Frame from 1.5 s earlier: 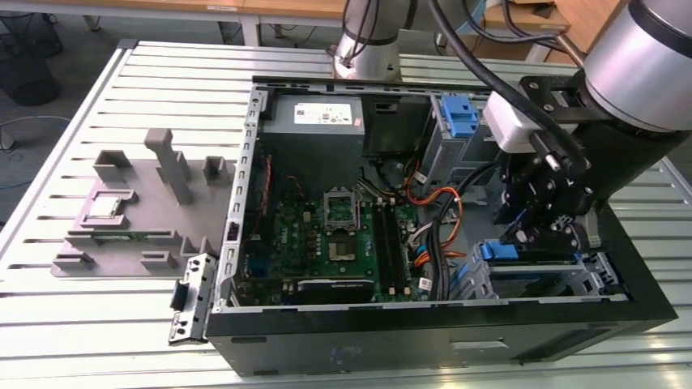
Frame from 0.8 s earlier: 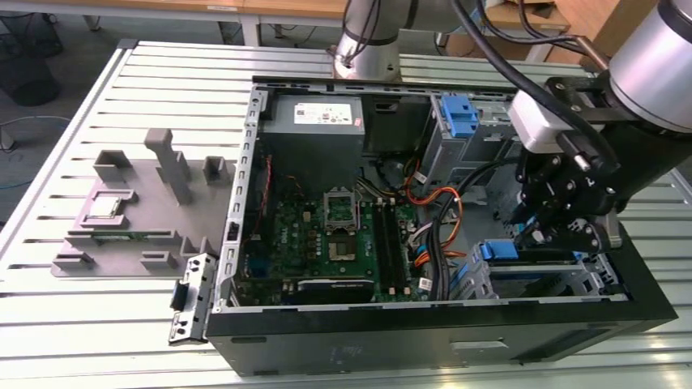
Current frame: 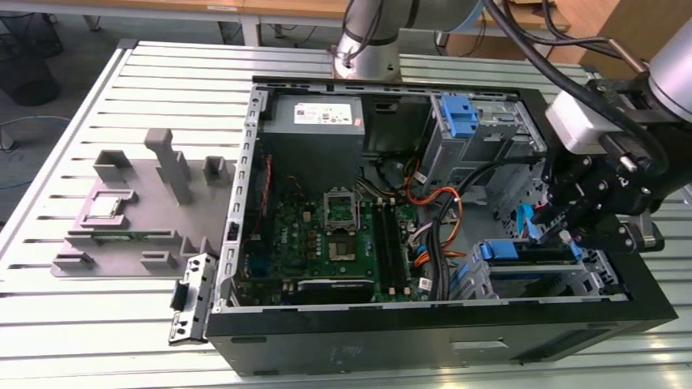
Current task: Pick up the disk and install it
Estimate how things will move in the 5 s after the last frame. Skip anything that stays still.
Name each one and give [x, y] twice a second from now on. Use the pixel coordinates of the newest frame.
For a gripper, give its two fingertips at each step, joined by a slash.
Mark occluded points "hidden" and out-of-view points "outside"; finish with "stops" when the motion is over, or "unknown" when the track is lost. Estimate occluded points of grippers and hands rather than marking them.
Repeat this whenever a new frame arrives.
gripper: [548, 220]/[558, 238] [564, 219]/[574, 238] [574, 219]/[584, 237] [574, 219]/[585, 237] [576, 217]/[587, 235] [579, 213]/[590, 231] [581, 210]/[592, 229] [581, 210]/[593, 228] [581, 209]/[592, 227] stops

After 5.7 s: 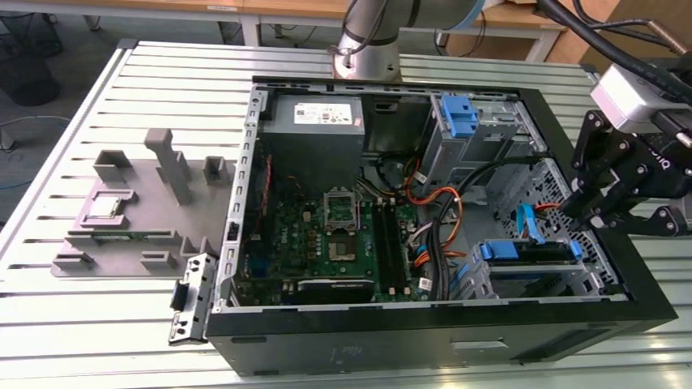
gripper: [577, 206]/[588, 224] [575, 204]/[586, 222] [572, 201]/[583, 218] [569, 198]/[579, 216] [567, 196]/[577, 213] [567, 193]/[577, 210] [569, 192]/[578, 208] [576, 192]/[586, 208] [579, 192]/[589, 209] stops

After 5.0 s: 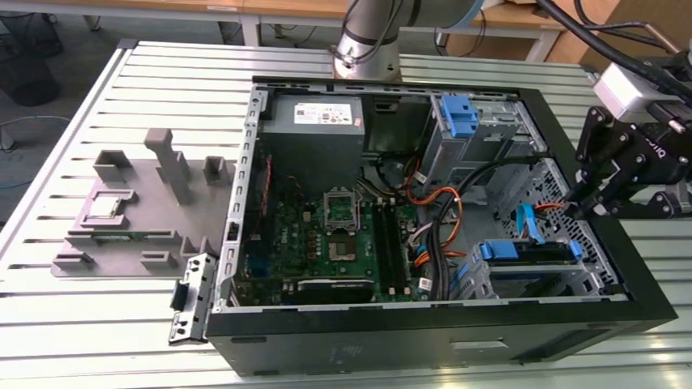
gripper: [583, 196]/[593, 213] [583, 199]/[593, 215] [582, 202]/[592, 219] [576, 207]/[586, 223] [572, 211]/[582, 227] [572, 212]/[582, 228] [567, 214]/[577, 230] [566, 214]/[576, 230] [567, 216]/[575, 228] stops

